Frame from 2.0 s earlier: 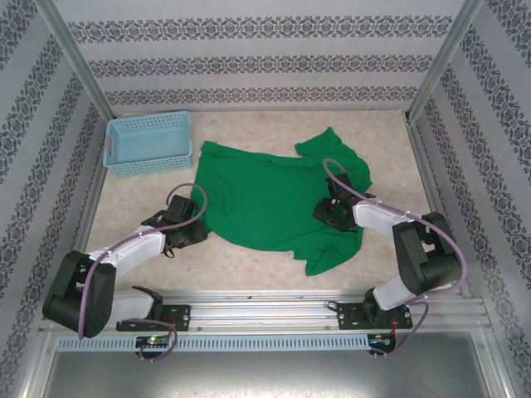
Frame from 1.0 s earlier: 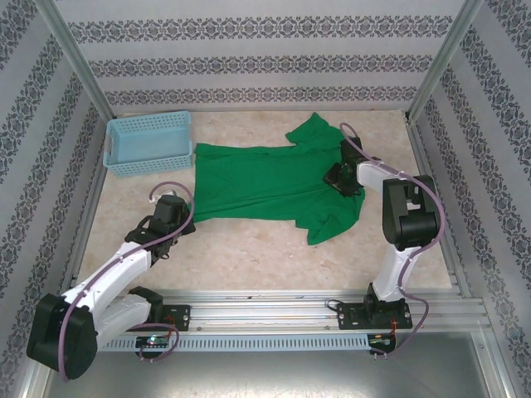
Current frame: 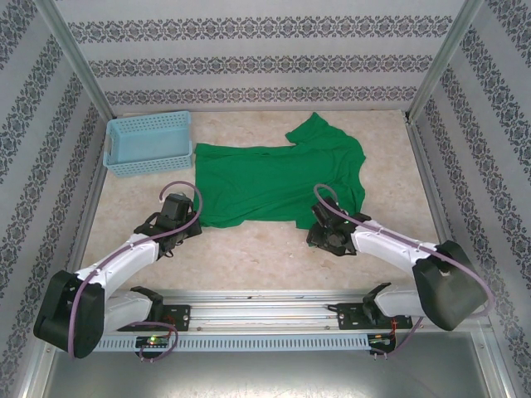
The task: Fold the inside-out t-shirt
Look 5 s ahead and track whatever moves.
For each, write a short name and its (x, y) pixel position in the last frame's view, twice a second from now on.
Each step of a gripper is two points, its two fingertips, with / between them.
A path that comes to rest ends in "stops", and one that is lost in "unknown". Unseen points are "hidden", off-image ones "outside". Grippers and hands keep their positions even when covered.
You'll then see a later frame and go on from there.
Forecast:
green t-shirt: (281, 181) (282, 182) (283, 184) (285, 188) (287, 194) (289, 189) stops
robot's left gripper: (192, 222)/(192, 222) (192, 222)/(192, 222) (189, 216)/(189, 216) (189, 238)/(189, 238) (194, 229)/(194, 229) (197, 208)/(198, 208) (192, 202)/(198, 199) (188, 196)/(206, 190) (200, 213)/(218, 208) stops
robot's right gripper: (313, 239)/(328, 244) (323, 243)/(326, 245) (364, 233)/(365, 233) (373, 248)/(373, 249) (373, 242)/(374, 242) (364, 193)/(365, 193) (352, 177)/(356, 179) (352, 185)/(367, 193) (354, 213)/(367, 223) (365, 209)/(377, 221) (328, 202)/(343, 209)

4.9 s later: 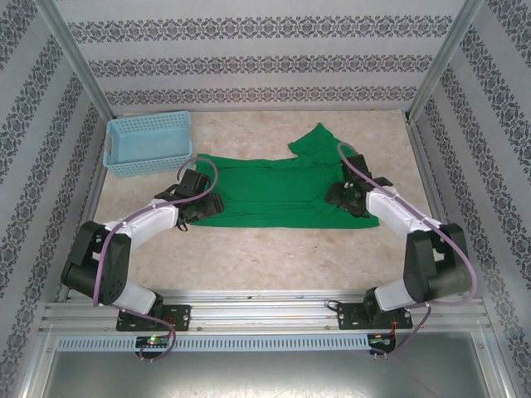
green t-shirt: (288, 187) (288, 187) (287, 188) (286, 188) (287, 188) (288, 188) (294, 204) (297, 211) stops
robot's left gripper: (199, 212)/(218, 205) (199, 219)/(217, 213) (198, 218)/(217, 212) (204, 211)/(222, 206) (218, 203)/(236, 199) (218, 189)/(236, 186) (212, 221)/(230, 218) (206, 185)/(227, 182) (195, 182)/(213, 179) (201, 186)/(212, 184) (205, 182)/(210, 181)
robot's right gripper: (332, 198)/(348, 205) (317, 197)/(330, 204) (309, 173)/(320, 179) (329, 171)/(340, 177) (336, 200)/(346, 208) (347, 203)/(357, 211) (360, 216)/(370, 226) (369, 189)/(380, 200) (346, 159)/(359, 168) (344, 156)/(356, 164) (340, 147)/(352, 154)

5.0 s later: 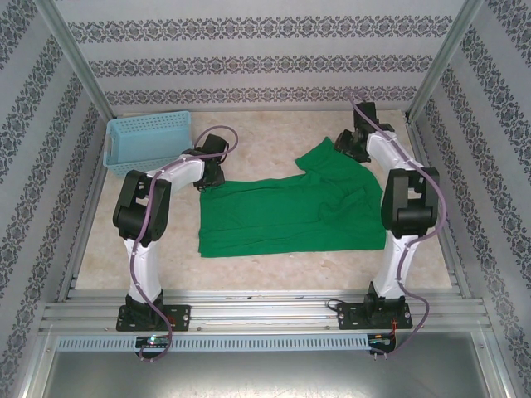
green t-shirt: (297, 211) (297, 211) (297, 209) (297, 206) (297, 208) (296, 214) (295, 221) (295, 224) (295, 224) (295, 222) (295, 216)
robot's left gripper: (205, 182)/(211, 181) (207, 176)/(208, 176) (204, 180)/(204, 180) (199, 183)/(199, 183) (198, 182)/(198, 182) (201, 182)/(201, 182) (198, 210)/(198, 210) (197, 226)/(198, 225) (193, 199)/(202, 195) (208, 213)/(217, 210) (203, 207)/(216, 201)
robot's right gripper: (340, 148)/(352, 154) (328, 137)/(342, 141) (325, 142)/(331, 144) (340, 131)/(340, 131) (355, 130)/(355, 130) (361, 153)/(362, 153) (379, 209)/(379, 210) (374, 233)/(377, 236) (365, 200)/(378, 212) (346, 193)/(357, 203) (352, 181)/(368, 196)

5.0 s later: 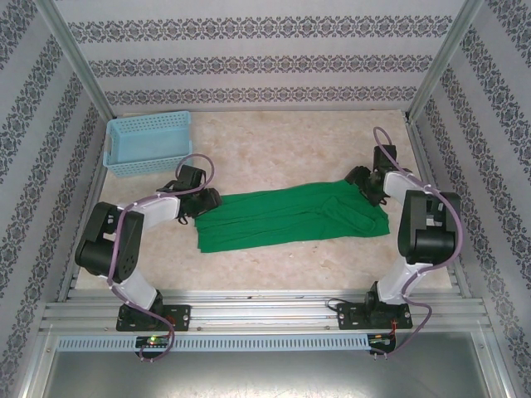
green t-shirt: (295, 216) (295, 215) (284, 214) (289, 214) (302, 214) (304, 216) (286, 219) (276, 221) (271, 223) (271, 226) (270, 227)
robot's left gripper: (203, 207)/(216, 201) (212, 209)/(229, 203) (201, 206)/(217, 198) (198, 207)/(214, 199) (214, 214)/(231, 207) (212, 215)/(228, 208) (219, 218)/(233, 213) (226, 220)/(237, 216) (226, 220)/(236, 217) (226, 223)/(234, 219) (224, 224)/(232, 221)
robot's right gripper: (352, 181)/(367, 196) (360, 192)/(382, 209) (348, 199)/(367, 211) (349, 204)/(350, 205) (376, 197)/(377, 197) (373, 177)/(374, 177) (324, 169)/(325, 169) (280, 175)/(280, 175) (261, 188)/(261, 187) (259, 200)/(259, 200) (249, 202)/(251, 202)

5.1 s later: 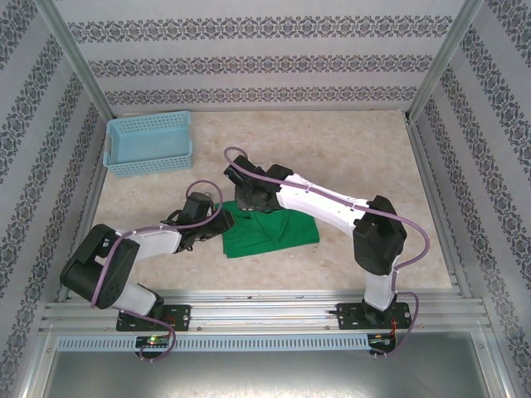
green t-shirt: (270, 227) (269, 223) (268, 222) (268, 222) (260, 225) (256, 228) (256, 229) (256, 230) (256, 230) (261, 226) (270, 219)
robot's left gripper: (223, 224)/(231, 220) (209, 218)/(223, 213) (247, 207)/(262, 207) (236, 226)/(236, 226) (219, 245)/(219, 245) (205, 227)/(221, 223) (213, 206)/(229, 204) (205, 211)/(206, 211) (202, 199)/(217, 196) (214, 229)/(220, 227) (255, 184)/(262, 184)
robot's right gripper: (244, 202)/(252, 202) (275, 186)/(291, 188) (298, 200)/(315, 203) (298, 201)/(315, 205) (286, 205)/(301, 208) (290, 202)/(305, 204) (277, 198)/(292, 199) (283, 208)/(296, 210) (283, 203)/(296, 205) (273, 203)/(285, 205) (297, 233)/(309, 238)

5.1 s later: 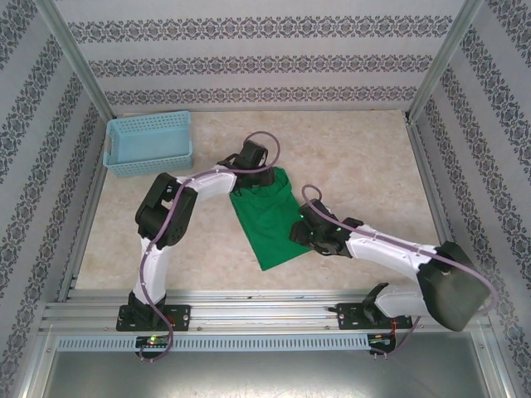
green t-shirt: (271, 218) (270, 216) (267, 215) (262, 214) (262, 214) (261, 212) (259, 214) stops
robot's left gripper: (261, 177)/(269, 177) (235, 192)/(249, 192) (232, 192)/(237, 191) (232, 187)/(245, 186) (241, 237)/(254, 237) (240, 241)/(253, 241) (234, 240)/(250, 241) (213, 206)/(230, 200) (221, 200)/(235, 195) (224, 199)/(232, 196) (226, 197)/(231, 196)
robot's right gripper: (295, 234)/(308, 238) (305, 215)/(319, 220) (296, 237)/(306, 240) (297, 193)/(309, 197) (283, 174)/(290, 176) (282, 162)/(282, 162) (272, 162)/(282, 162) (276, 173)/(292, 176) (270, 184)/(287, 187) (266, 186)/(281, 187) (264, 188)/(268, 188)

